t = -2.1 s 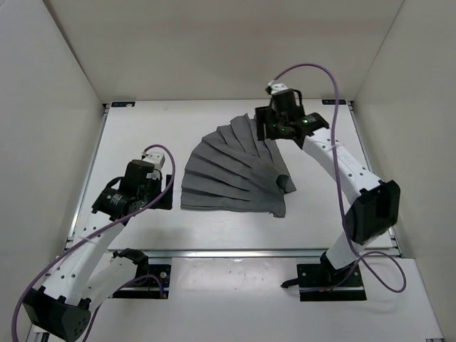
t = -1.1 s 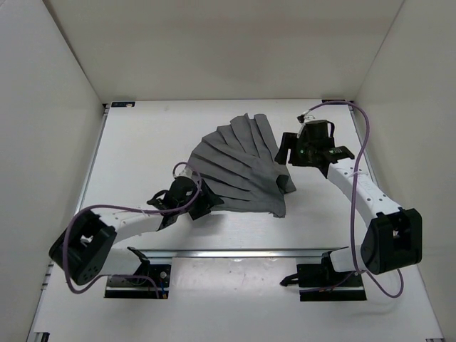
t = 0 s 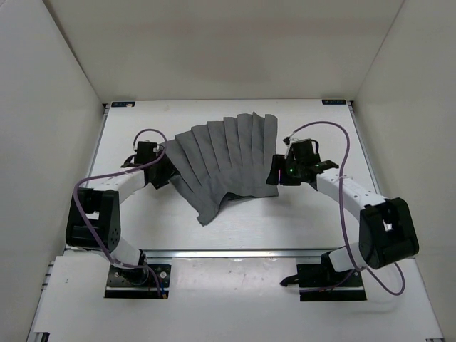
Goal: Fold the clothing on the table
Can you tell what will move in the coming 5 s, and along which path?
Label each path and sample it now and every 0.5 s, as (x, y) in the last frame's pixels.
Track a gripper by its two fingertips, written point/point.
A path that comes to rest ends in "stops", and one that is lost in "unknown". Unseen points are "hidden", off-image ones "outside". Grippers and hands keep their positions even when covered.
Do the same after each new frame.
gray pleated skirt: (227, 162) (224, 162) (221, 162) (223, 162) (227, 160) (227, 161) (228, 161) (229, 160) (232, 137) (230, 126) (229, 163)
robot's left gripper: (168, 181)/(180, 172) (182, 211)/(196, 202) (194, 216)/(210, 207) (206, 213)/(206, 213) (167, 193)/(181, 187) (167, 200)/(182, 195) (179, 196)/(180, 196) (178, 193)/(179, 193) (174, 139)/(176, 139) (170, 117)/(172, 116) (183, 222)/(185, 221)
robot's right gripper: (267, 182)/(277, 182) (266, 191)/(276, 191) (269, 189)/(269, 189) (270, 190)/(270, 190) (265, 200)/(265, 200) (265, 201)/(265, 201) (265, 200)/(265, 200) (271, 185)/(271, 185) (279, 131)/(279, 131) (279, 109)/(279, 109) (277, 213)/(277, 213)

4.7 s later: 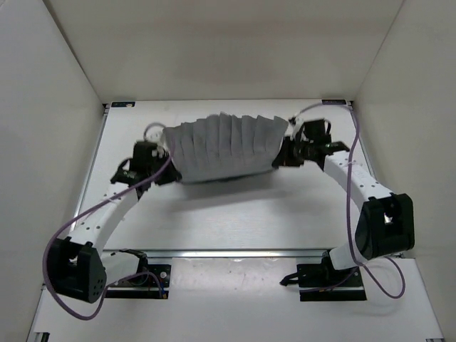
gray pleated skirt: (223, 147) (233, 173) (240, 187) (244, 187) (248, 182) (250, 180) (250, 181) (249, 181) (252, 184) (234, 182) (226, 184)
robot's left gripper: (178, 176)/(180, 175) (184, 217)/(186, 216) (180, 194)/(182, 194) (188, 183)/(191, 182) (179, 165)/(192, 158) (174, 200)/(189, 193) (191, 195)/(192, 195) (193, 199)/(193, 199) (194, 204)/(194, 204) (199, 205)/(199, 205) (199, 205)/(199, 205)
robot's right gripper: (274, 164)/(274, 164) (283, 212)/(283, 212) (293, 197)/(293, 197) (288, 185)/(288, 185) (295, 161)/(303, 167) (300, 189)/(312, 197) (299, 203)/(312, 211) (295, 203)/(305, 210) (302, 203)/(302, 203) (269, 164)/(269, 164) (224, 187)/(224, 187)

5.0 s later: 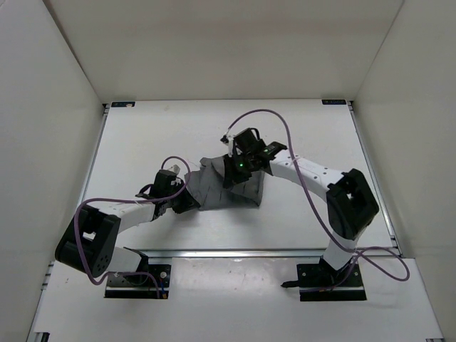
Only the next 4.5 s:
gray pleated skirt: (226, 184) (223, 184) (221, 183) (219, 184) (219, 183) (219, 184) (219, 184) (219, 184) (217, 180) (217, 177)
robot's left gripper: (199, 205)/(199, 205) (198, 205)/(198, 205) (196, 206)/(196, 206) (186, 205)/(195, 200) (186, 210)/(189, 208) (189, 205)/(191, 204) (187, 205)/(194, 202) (170, 196)/(182, 191) (167, 211)/(181, 206) (168, 212)/(188, 207)
robot's right gripper: (224, 187)/(224, 187) (202, 198)/(202, 198) (198, 210)/(200, 210) (208, 178)/(216, 173) (238, 191)/(238, 191) (227, 204)/(227, 204) (215, 194)/(215, 194) (230, 161)/(230, 161) (210, 173)/(210, 173) (225, 142)/(227, 142)

